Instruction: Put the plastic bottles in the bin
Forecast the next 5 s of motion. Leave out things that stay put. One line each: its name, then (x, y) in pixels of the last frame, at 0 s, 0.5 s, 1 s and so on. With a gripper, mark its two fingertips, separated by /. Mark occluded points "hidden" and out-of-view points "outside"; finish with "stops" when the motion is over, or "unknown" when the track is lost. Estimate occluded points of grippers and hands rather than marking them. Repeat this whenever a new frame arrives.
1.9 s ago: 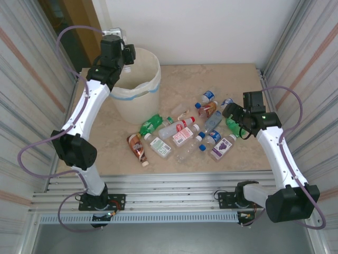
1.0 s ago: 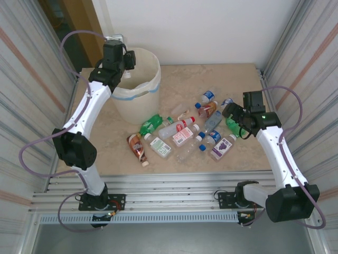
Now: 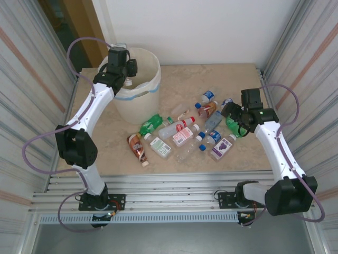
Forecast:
clear bottle with white cap: (127, 67) (128, 80) hidden hidden hidden hidden hidden hidden hidden hidden hidden
brown coffee bottle: (137, 149) (137, 149) (137, 149) (137, 149) (137, 149) (137, 149) (137, 149) (136, 150) (135, 151) (134, 152) (130, 149)
robot's left gripper: (121, 64)/(131, 63) (118, 65)/(134, 64) (115, 61)/(136, 59) (112, 74)/(135, 73) (125, 134)/(144, 131) (124, 152)/(141, 146) (126, 150)/(142, 143) (127, 153)/(141, 147) (127, 155)/(141, 149) (127, 155)/(138, 151) (128, 155)/(137, 151)

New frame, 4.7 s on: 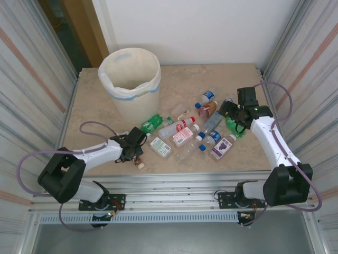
brown coffee bottle: (133, 152) (128, 147) (123, 141) (114, 124) (111, 99) (113, 71) (119, 66) (125, 67) (132, 67) hidden hidden
robot's left gripper: (128, 155)/(137, 151) (128, 155)/(137, 150) (120, 144)/(129, 139) (111, 122)/(121, 118) (106, 98)/(117, 96) (110, 69)/(122, 67) (114, 56)/(125, 54) (122, 61)/(132, 59) (126, 65)/(136, 63) (127, 69)/(140, 67) (123, 68)/(142, 64)
robot's right gripper: (224, 111)/(242, 119) (224, 111)/(242, 119) (225, 110)/(242, 119) (224, 110)/(242, 119) (224, 110)/(242, 119) (224, 110)/(241, 119) (224, 110)/(241, 119) (223, 110)/(240, 119) (223, 113)/(240, 122) (231, 120)/(247, 130) (232, 127)/(248, 138)

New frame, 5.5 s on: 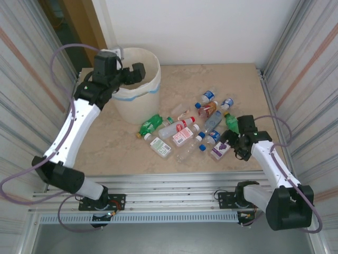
clear bottle with purple grape label: (222, 147) (222, 147) (221, 148) (222, 148) (223, 149) (224, 146) (221, 135) (209, 121) (187, 109) (173, 101) (169, 100)
robot's left gripper: (120, 72)/(140, 68) (116, 97)/(135, 92) (117, 97)/(135, 91) (117, 97)/(135, 90) (117, 97)/(135, 91) (117, 97)/(135, 91) (118, 97)/(136, 91) (126, 96)/(143, 91) (156, 91)/(173, 93) (166, 95)/(177, 97) (169, 97)/(176, 98)
robot's right gripper: (223, 141)/(239, 152) (215, 145)/(230, 156) (213, 145)/(228, 155) (215, 146)/(228, 155) (215, 149)/(228, 158) (216, 151)/(227, 157) (217, 138)/(228, 142) (202, 119)/(214, 120) (178, 112)/(189, 107) (165, 110)/(175, 104) (165, 110)/(175, 104)

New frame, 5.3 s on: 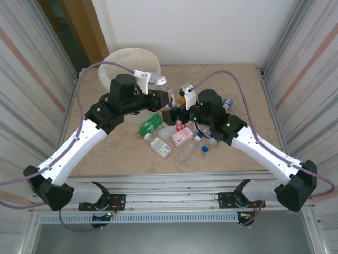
clear bottle with purple grape label: (167, 99) (143, 80) (121, 61) (124, 59) (130, 65) (136, 76) (127, 85) hidden (126, 87) stops
small bottle with blue label and cap: (213, 140) (213, 140) (213, 140) (213, 140) (213, 140) (214, 140) (214, 140) (214, 139) (214, 139) (213, 135) (209, 127)
robot's left gripper: (163, 94)/(170, 96) (139, 78)/(146, 78) (112, 54)/(120, 53) (116, 52)/(124, 49) (125, 62)/(132, 59) (126, 68)/(137, 64) (122, 63)/(135, 58) (130, 72)/(149, 69) (129, 90)/(147, 87) stops
robot's right gripper: (162, 111)/(177, 101) (174, 106)/(191, 97) (190, 106)/(210, 103) (205, 107)/(225, 110) (216, 121)/(235, 129) (212, 139)/(227, 146) (210, 138)/(225, 146) (209, 136)/(223, 144) (208, 138)/(220, 144) (209, 140)/(219, 145) (212, 134)/(222, 139)

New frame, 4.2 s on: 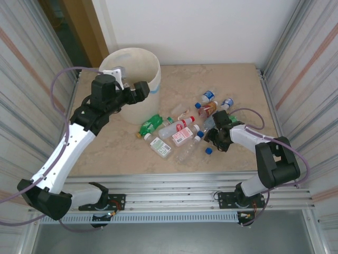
small bottle with blue label and cap: (214, 140) (211, 132) (208, 124) (205, 116) (191, 108) (178, 101) (170, 101) (167, 99) (159, 94) (150, 88) (138, 77)
robot's left gripper: (128, 89)/(146, 85) (128, 89)/(146, 85) (127, 89)/(145, 85) (126, 88)/(144, 85) (135, 92)/(151, 90) (158, 94)/(173, 96) (162, 91)/(176, 93) (166, 92)/(176, 93) (168, 92)/(175, 93) (159, 89)/(167, 89) (124, 61)/(133, 60)
robot's right gripper: (208, 140)/(219, 146) (211, 139)/(220, 144) (210, 127)/(220, 131) (197, 118)/(207, 119) (181, 110)/(190, 107) (169, 107)/(177, 102) (162, 109)/(169, 103) (161, 108)/(167, 103) (160, 108)/(168, 102) (160, 109)/(174, 99) (178, 104)/(195, 97)

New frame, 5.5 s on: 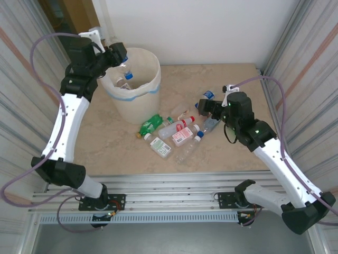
small bottle with blue label and cap: (119, 57) (124, 59) (124, 61) (125, 63) (133, 72) (142, 83) (141, 85) stops
green bottle with yellow cap: (234, 125) (234, 125) (234, 125) (234, 125) (234, 125) (234, 125) (234, 125) (231, 125) (231, 125) (233, 129) (233, 115)
robot's left gripper: (113, 49)/(123, 46) (118, 51)/(127, 48) (119, 55)/(128, 52) (120, 55)/(129, 53) (119, 59)/(132, 55) (116, 60)/(133, 55) (128, 78)/(147, 77) (125, 91)/(143, 88) (124, 91)/(142, 88) (122, 92)/(140, 88) (120, 91)/(137, 88)
robot's right gripper: (203, 101)/(223, 103) (223, 102)/(242, 109) (231, 106)/(248, 115) (234, 110)/(250, 120) (239, 115)/(254, 127) (238, 117)/(251, 129) (233, 115)/(245, 127) (227, 117)/(238, 126) (225, 123)/(234, 130) (226, 127)/(234, 133) (224, 113)/(233, 117)

